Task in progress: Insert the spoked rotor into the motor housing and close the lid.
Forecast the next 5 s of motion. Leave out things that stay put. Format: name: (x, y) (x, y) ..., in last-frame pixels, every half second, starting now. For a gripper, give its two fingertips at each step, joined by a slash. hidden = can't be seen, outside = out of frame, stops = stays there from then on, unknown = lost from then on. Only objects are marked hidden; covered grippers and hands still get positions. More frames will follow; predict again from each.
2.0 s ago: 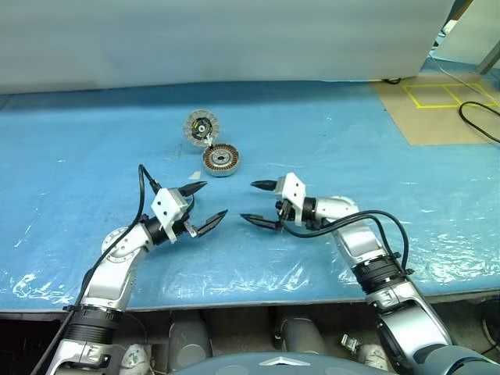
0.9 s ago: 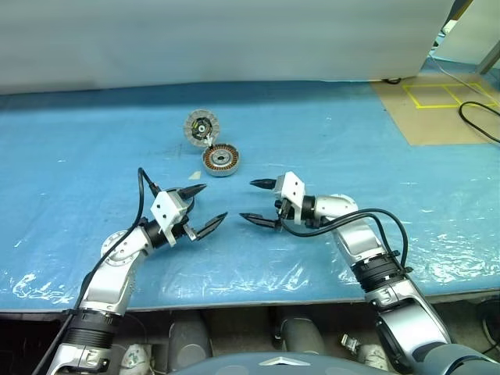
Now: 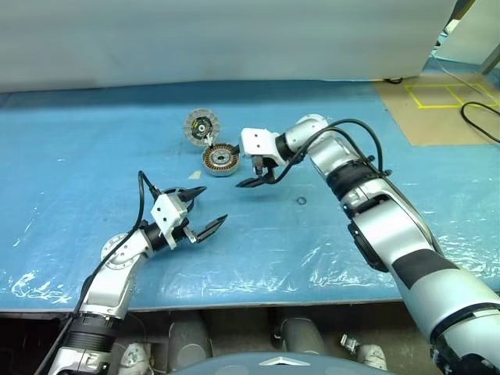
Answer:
motor housing with copper windings: (221, 160) (221, 160) (221, 160) (221, 160) (231, 152) (232, 166) (236, 184) (243, 182) (258, 176) (256, 183) (249, 194)
round grey motor lid: (202, 127) (202, 127) (202, 127) (202, 127) (227, 116) (227, 130) (231, 146) (246, 145) (269, 140) (263, 145) (251, 154)
left gripper: (207, 187)/(228, 215) (206, 191)/(227, 218) (206, 192)/(227, 219) (206, 192)/(227, 220) (207, 192)/(228, 220) (207, 192)/(228, 220) (208, 195)/(229, 223) (208, 203)/(228, 232) (212, 208)/(232, 239) (216, 208)/(236, 238) (218, 207)/(238, 238)
right gripper: (230, 152)/(235, 186) (227, 152)/(232, 183) (227, 155)/(233, 179) (226, 159)/(233, 175) (232, 156)/(238, 170) (236, 171)/(240, 185) (241, 189)/(244, 204) (249, 189)/(251, 206) (263, 184)/(263, 203) (260, 192)/(261, 207) (253, 203)/(254, 212)

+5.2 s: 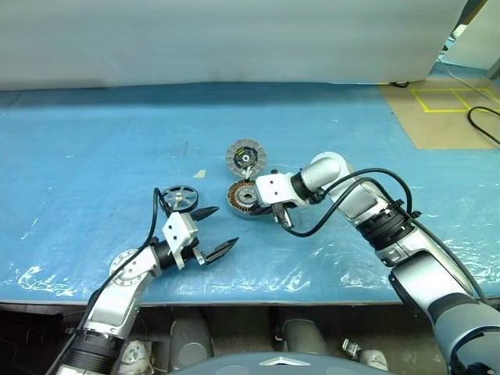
small dark ring washer: hidden hidden hidden (303, 201) (303, 201) (303, 201) (303, 201) (284, 194) (252, 189) (245, 196) (245, 196)
right gripper: (250, 208)/(252, 215) (260, 198)/(259, 208) (272, 185)/(269, 199) (292, 179)/(287, 195) (300, 186)/(294, 201) (306, 193)/(299, 205) (305, 195)/(299, 205) (284, 189)/(281, 198) (252, 183)/(249, 193) (245, 191)/(241, 200) (245, 191)/(241, 200)

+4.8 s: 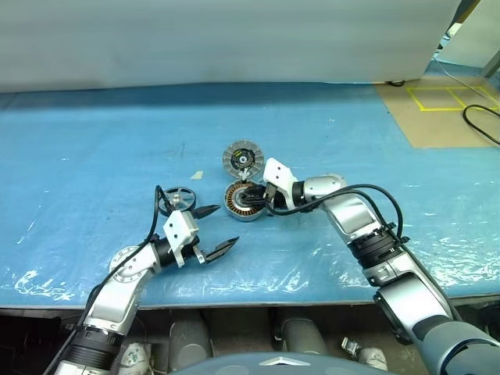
left gripper: (220, 206)/(239, 237) (220, 205)/(239, 237) (222, 204)/(240, 235) (222, 204)/(241, 235) (222, 204)/(241, 235) (222, 204)/(241, 235) (222, 203)/(241, 234) (222, 203)/(241, 234) (222, 203)/(241, 234) (211, 186)/(231, 215) (200, 180)/(217, 204)
right gripper: (245, 191)/(241, 200) (245, 191)/(241, 200) (246, 189)/(242, 197) (246, 189)/(242, 198) (245, 191)/(241, 200) (246, 182)/(239, 203) (235, 185)/(234, 188) (237, 189)/(236, 192) (239, 193)/(238, 196) (242, 198)/(241, 201) (243, 201)/(243, 204)

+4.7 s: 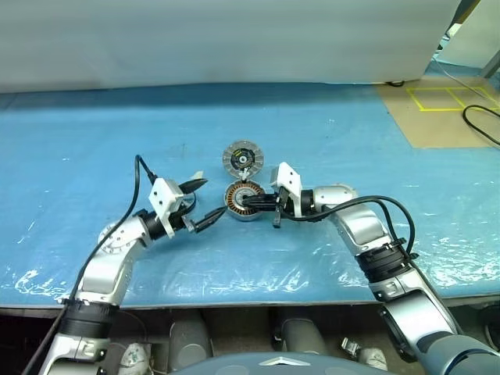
spoked rotor: (177, 201) (178, 201) (179, 201) (180, 202) (180, 203) (180, 203) (200, 195) (221, 188) (247, 186) (249, 193) (250, 197)
left gripper: (208, 180)/(228, 206) (195, 181)/(210, 202) (182, 182)/(192, 197) (179, 185)/(186, 199) (181, 190)/(187, 205) (181, 192)/(185, 209) (198, 185)/(203, 199) (218, 178)/(223, 190) (244, 177)/(249, 189) (246, 184)/(252, 196) (247, 181)/(253, 196)
right gripper: (243, 200)/(242, 203) (244, 202)/(243, 205) (244, 204)/(243, 207) (245, 204)/(244, 208) (244, 203)/(243, 206) (246, 200)/(245, 203) (258, 196)/(257, 199) (270, 195)/(269, 198) (278, 203)/(278, 205) stops

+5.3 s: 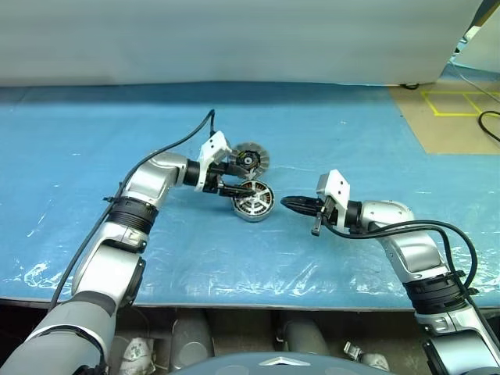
left gripper: (249, 173)/(255, 192) (248, 180)/(249, 184) (262, 184)/(264, 187) (266, 190)/(267, 193) (269, 196)/(269, 199) (264, 193)/(265, 196) (262, 192)/(263, 195) (264, 191)/(264, 194) (267, 190)/(267, 193) (240, 141)/(241, 145) (218, 124)/(220, 127)
right gripper: (281, 200)/(280, 202) (281, 197)/(280, 200) (280, 195)/(280, 198) (280, 195)/(280, 198) (280, 195)/(279, 197) (279, 194)/(278, 196) (278, 193)/(278, 195) (277, 192)/(277, 195) (276, 192)/(275, 195) (275, 191)/(274, 195) (271, 194)/(270, 196)

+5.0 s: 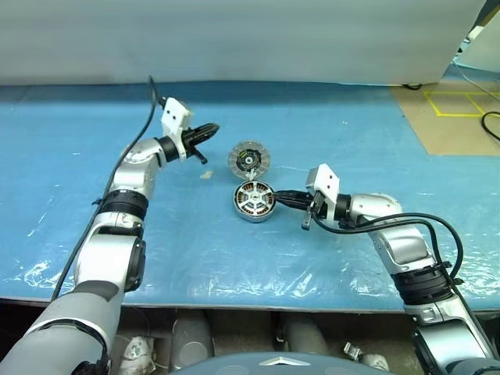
round grey motor lid: (249, 160) (252, 160) (262, 172) (263, 197) (262, 197) (259, 197) (257, 196) (256, 196) (255, 196) (251, 196) (246, 197)
left gripper: (218, 124)/(220, 127) (248, 140)/(250, 143) (265, 162)/(266, 166) (267, 188)/(267, 191) (261, 195)/(261, 198) (244, 201)/(244, 203) (227, 206)/(228, 208) (221, 211)/(222, 214) (223, 213)/(224, 215) stops
right gripper: (271, 194)/(270, 196) (271, 196)/(270, 198) (287, 183)/(287, 186) (301, 170)/(300, 172) (275, 172)/(274, 175) (266, 175)/(260, 188) (257, 178)/(245, 201) (254, 180)/(240, 205) (254, 180)/(241, 202) (250, 180)/(237, 201) (245, 180)/(232, 200)

